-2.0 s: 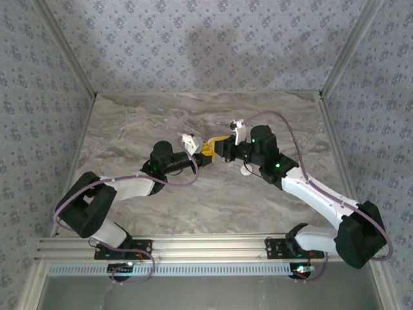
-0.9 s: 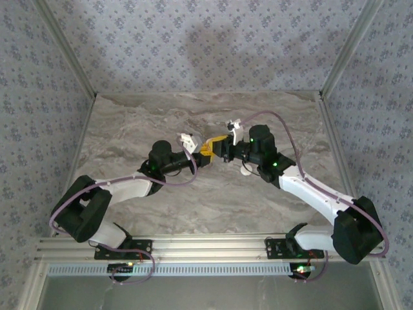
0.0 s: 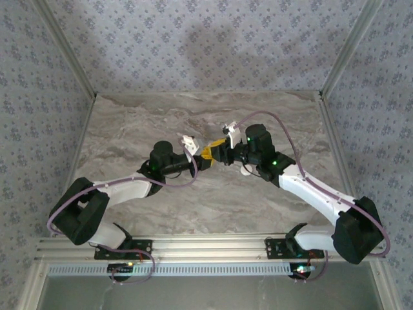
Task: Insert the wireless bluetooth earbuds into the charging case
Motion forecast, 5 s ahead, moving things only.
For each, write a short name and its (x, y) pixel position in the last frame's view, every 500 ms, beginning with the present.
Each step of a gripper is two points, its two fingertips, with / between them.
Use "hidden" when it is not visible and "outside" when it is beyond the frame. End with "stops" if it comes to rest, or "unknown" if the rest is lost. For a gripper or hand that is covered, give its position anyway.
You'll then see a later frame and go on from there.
robot's left gripper: (214, 152)/(215, 156) (214, 149)/(215, 153) (213, 146)/(215, 150) (213, 145)/(215, 148) (213, 144)/(215, 147) (212, 145)/(214, 148) (211, 144)/(214, 148) (212, 147)/(214, 150) stops
robot's right gripper: (209, 149)/(212, 146) (213, 144)/(216, 142) (214, 141)/(217, 139) (209, 141)/(212, 138) (209, 139)/(212, 137) (208, 140)/(211, 138) (208, 138)/(211, 137) (209, 143)/(212, 140) (211, 145)/(215, 142) stops

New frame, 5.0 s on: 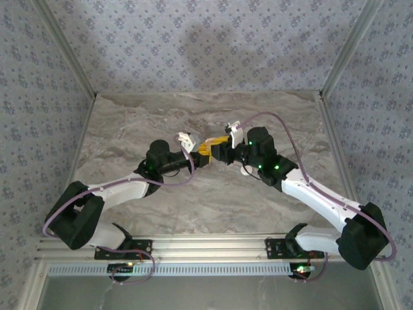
pink charging case: (210, 143) (210, 144) (211, 142) (210, 140) (205, 141) (202, 142) stops
pink earbud: (208, 143) (209, 142) (219, 154) (248, 207) (255, 206) (256, 206) (256, 206) (257, 206) (258, 206) (259, 205) (257, 202)
robot's left gripper: (212, 149)/(214, 152) (213, 150)/(215, 153) (213, 148)/(215, 151) (211, 145)/(213, 148) (204, 145)/(206, 149) (202, 147)/(204, 150) stops
robot's right gripper: (210, 145)/(215, 142) (211, 144)/(217, 140) (211, 145)/(219, 139) (216, 143)/(226, 139) (241, 175)/(253, 176) (252, 203)/(264, 202) (252, 206)/(262, 204) (255, 203)/(264, 201) (254, 200)/(263, 200) (255, 205)/(262, 204) (255, 205)/(260, 205)

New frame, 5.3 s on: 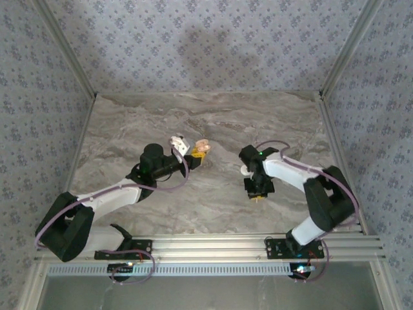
pink charging case: (203, 145) (210, 150) (214, 152) (214, 152) (215, 150) stops
pink earbud: (257, 200) hidden (217, 151) (214, 151) stops
robot's left gripper: (202, 150)/(204, 154) (210, 155)/(211, 159) (215, 157)/(217, 161) (216, 156)/(218, 160) stops
robot's right gripper: (254, 198)/(258, 197) (239, 157)/(242, 157) (220, 151)/(223, 149) (214, 152)/(216, 149) (213, 153)/(216, 150) (213, 154)/(216, 150) (212, 155)/(217, 149) (214, 155)/(221, 147) (216, 154)/(224, 145) (218, 149)/(224, 144) (215, 151)/(219, 148)

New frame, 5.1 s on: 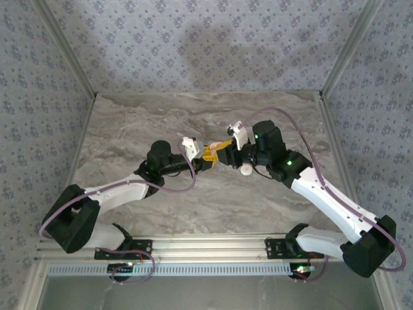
robot's right gripper: (215, 151)/(219, 148) (216, 151)/(220, 148) (213, 150)/(218, 146) (214, 148)/(220, 144) (212, 147)/(220, 142) (213, 147)/(223, 140) (213, 147)/(224, 139) (213, 144)/(224, 136) (215, 151)/(221, 147) (213, 152)/(217, 150) (214, 151)/(217, 149)

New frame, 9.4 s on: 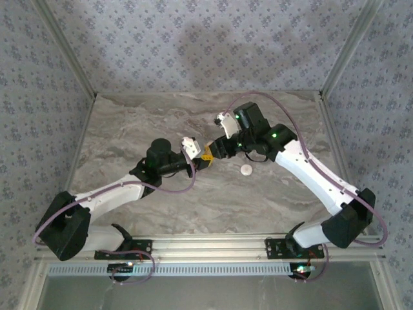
pink charging case: (212, 147) (212, 147) (212, 148) (211, 149) (207, 149) (203, 150) (200, 150) stops
robot's left gripper: (212, 152)/(214, 156) (212, 153)/(213, 157) (211, 154)/(213, 158) (210, 152)/(212, 156) (200, 153)/(203, 157) (198, 154)/(201, 158) (197, 155)/(200, 158) stops
robot's right gripper: (210, 150)/(217, 146) (209, 150)/(215, 147) (212, 151)/(214, 150) (218, 153)/(219, 152) (232, 174)/(233, 174) (239, 191)/(241, 191) (236, 190)/(244, 190) (231, 195)/(241, 192) (233, 197)/(241, 194) (236, 198)/(242, 196) (237, 191)/(240, 190)

